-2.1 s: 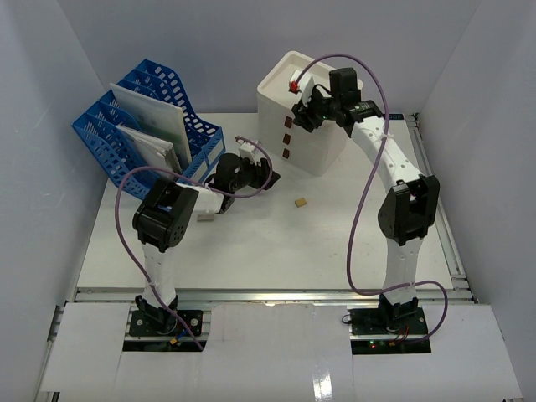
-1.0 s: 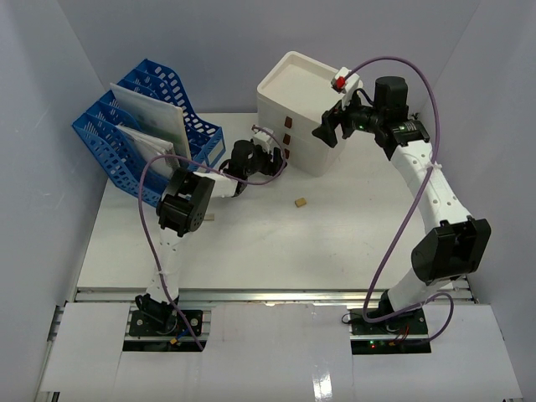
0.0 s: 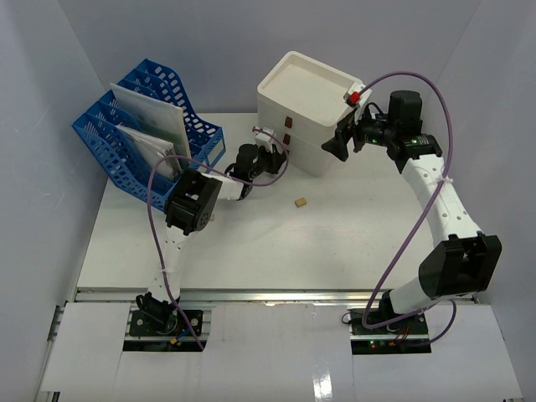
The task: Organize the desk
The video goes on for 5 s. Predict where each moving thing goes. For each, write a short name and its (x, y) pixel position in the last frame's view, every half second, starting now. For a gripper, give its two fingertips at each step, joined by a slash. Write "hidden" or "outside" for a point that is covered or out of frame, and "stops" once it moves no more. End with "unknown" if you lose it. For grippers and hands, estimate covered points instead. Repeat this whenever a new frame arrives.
small yellow eraser: (301, 202) (300, 203) hidden hidden (299, 204) hidden hidden hidden hidden hidden (291, 174)
white drawer with brown handle: (297, 147) (286, 161) (281, 165) stops
robot's left gripper: (284, 157)/(284, 157) (269, 179)/(269, 179) (256, 179)/(272, 186) (219, 174)/(243, 174) (193, 213)/(215, 206) (190, 225)/(210, 214) (189, 227)/(208, 215) (189, 227)/(209, 215) (195, 234)/(214, 220) (199, 230)/(220, 216) (198, 229)/(217, 213)
robot's right gripper: (322, 145)/(337, 124) (322, 181)/(329, 157) (302, 222)/(308, 201) (292, 221)/(312, 211) (289, 199)/(312, 196) (293, 200)/(309, 198) (295, 202)/(307, 201) (297, 207)/(306, 205) (293, 205)/(300, 199) (283, 176)/(292, 170) (277, 176)/(294, 160)

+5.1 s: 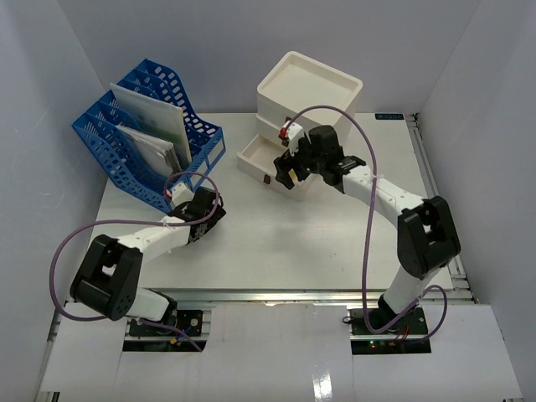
robot's left gripper: (198, 228)/(216, 212) (197, 222)/(208, 205) (199, 221)/(206, 211) (211, 223)/(214, 220) (250, 200)/(254, 198) (272, 159)/(276, 156) (264, 157)/(280, 146) (255, 174)/(266, 172) (251, 205)/(262, 204) (258, 187)/(269, 185) (268, 176)/(279, 175)
robot's right gripper: (276, 178)/(293, 160) (287, 207)/(296, 183) (296, 215)/(304, 191) (302, 216)/(310, 193) (311, 212)/(321, 190) (313, 210)/(323, 189) (314, 213)/(322, 191) (315, 220)/(319, 197) (295, 140)/(310, 116) (295, 124)/(305, 111) (298, 116)/(301, 112)

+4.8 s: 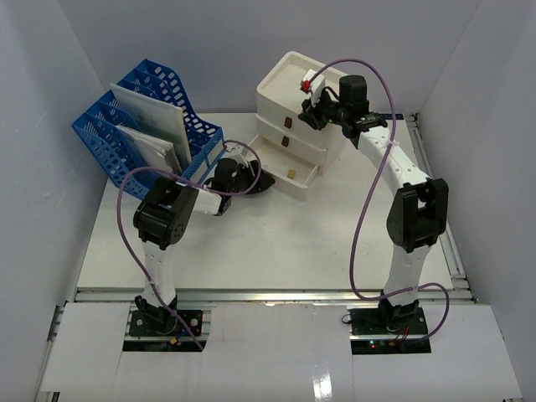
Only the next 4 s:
white drawer with brown handle: (282, 164) (294, 152) (297, 147) stops
robot's left gripper: (263, 182)/(274, 180) (271, 163)/(283, 161) (277, 157)/(288, 154) (260, 165)/(271, 161) (269, 143)/(279, 139) (263, 161)/(275, 157) (246, 159)/(264, 167) (203, 197)/(224, 216) (193, 217)/(215, 235)
robot's right gripper: (299, 116)/(302, 112) (298, 117)/(301, 112) (298, 117)/(301, 113) (298, 117)/(301, 113) (298, 117)/(301, 113) (292, 127)/(306, 107) (311, 128)/(332, 108) (330, 207)/(350, 190) (343, 213)/(368, 196)

